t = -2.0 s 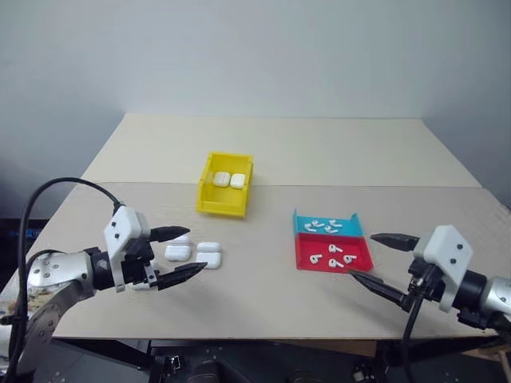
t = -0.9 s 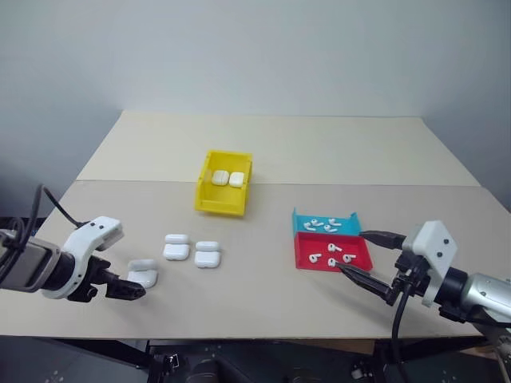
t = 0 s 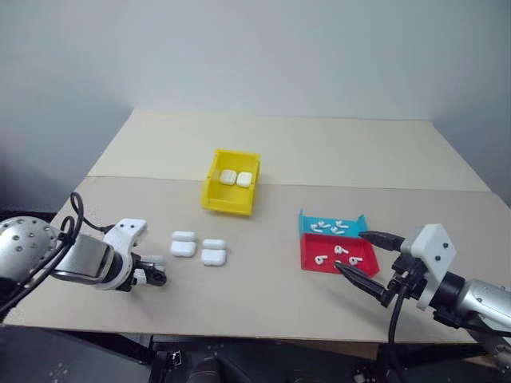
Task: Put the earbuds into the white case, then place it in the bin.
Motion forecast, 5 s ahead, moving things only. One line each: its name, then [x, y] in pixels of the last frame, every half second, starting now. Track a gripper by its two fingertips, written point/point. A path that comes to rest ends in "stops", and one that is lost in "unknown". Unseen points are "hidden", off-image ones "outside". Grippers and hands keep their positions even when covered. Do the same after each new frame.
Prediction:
white earbud case: [149, 270] [156, 266] [150, 268] [160, 249] [188, 184] [239, 200] [278, 227] [293, 238] [297, 243] [296, 238] [302, 227]
white earbud: [321, 259] [324, 261] [324, 261] [324, 261] [323, 260] [323, 259] [323, 259] [321, 257] [318, 254] [320, 247] [328, 225]
left gripper: [149, 266]/[165, 280] [164, 256]/[175, 266] [151, 259]/[164, 271] [160, 243]/[177, 254] [184, 185]/[209, 192] [236, 192]/[255, 215] [278, 214]/[293, 247] [292, 223]/[307, 261] [295, 226]/[311, 266] [294, 222]/[310, 261] [303, 212]/[317, 251]
right gripper: [358, 234]/[334, 263] [357, 236]/[331, 265] [354, 236]/[329, 264] [352, 230]/[326, 258] [346, 222]/[321, 248] [330, 217]/[323, 252] [329, 233]/[325, 261] [326, 244]/[324, 262] [318, 247]/[318, 259] [319, 243]/[318, 252] [326, 221]/[321, 230]

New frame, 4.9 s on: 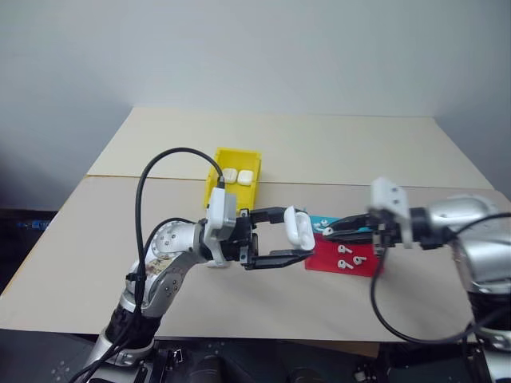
white earbud case: [299, 229] [311, 220] [315, 218] [315, 221] [315, 224] [315, 227] [309, 221] [293, 214] [283, 218] [280, 219] [281, 221]
white earbud: [329, 232] [324, 198] [322, 186] [325, 187] [321, 197] [317, 207] [311, 211] [296, 207] [286, 210] stops
left gripper: [301, 213]/[315, 253] [310, 207]/[327, 244] [313, 206]/[331, 241] [312, 209]/[331, 245] [313, 211]/[331, 248] [313, 214]/[331, 251] [307, 209]/[325, 244] [291, 203]/[308, 235] [281, 207]/[299, 238] stops
right gripper: [327, 227]/[323, 237] [322, 193]/[317, 203] [319, 181]/[314, 191] [322, 182]/[317, 193] [318, 191]/[314, 203] [315, 200]/[311, 213] [327, 192]/[320, 213] [347, 176]/[337, 200] [322, 188]/[319, 210] [321, 206]/[320, 222] [318, 214]/[318, 225]

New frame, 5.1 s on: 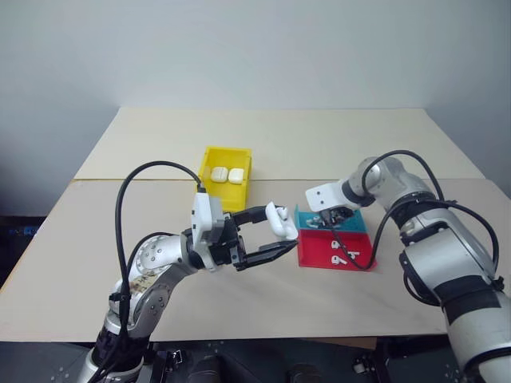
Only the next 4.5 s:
white earbud case: [281, 222] [280, 222] [284, 217] [289, 212] [294, 207] [297, 208] [298, 216] [307, 221] [297, 204] [280, 179]
white earbud: [283, 213] [282, 213] [286, 209] [292, 203] [297, 198] [299, 201] [301, 210] [308, 215] hidden hidden
white earbud: [319, 220] [317, 209] [315, 197] [311, 200] [306, 203] [305, 213] [306, 223] [313, 227] hidden hidden
left gripper: [279, 211]/[298, 243] [278, 211]/[297, 242] [282, 207]/[301, 238] [288, 201]/[305, 233] [293, 196]/[310, 228] [295, 198]/[312, 230] [297, 207]/[312, 236] [305, 209]/[319, 238] [293, 192]/[309, 217] [274, 170]/[293, 191]
right gripper: [317, 215]/[317, 226] [316, 205]/[316, 214] [314, 192]/[312, 202] [310, 195]/[306, 205] [306, 198]/[300, 209] [304, 199]/[301, 212] [308, 193]/[308, 199] [276, 192]/[277, 196] [300, 196]/[300, 199] [330, 172]/[331, 176]

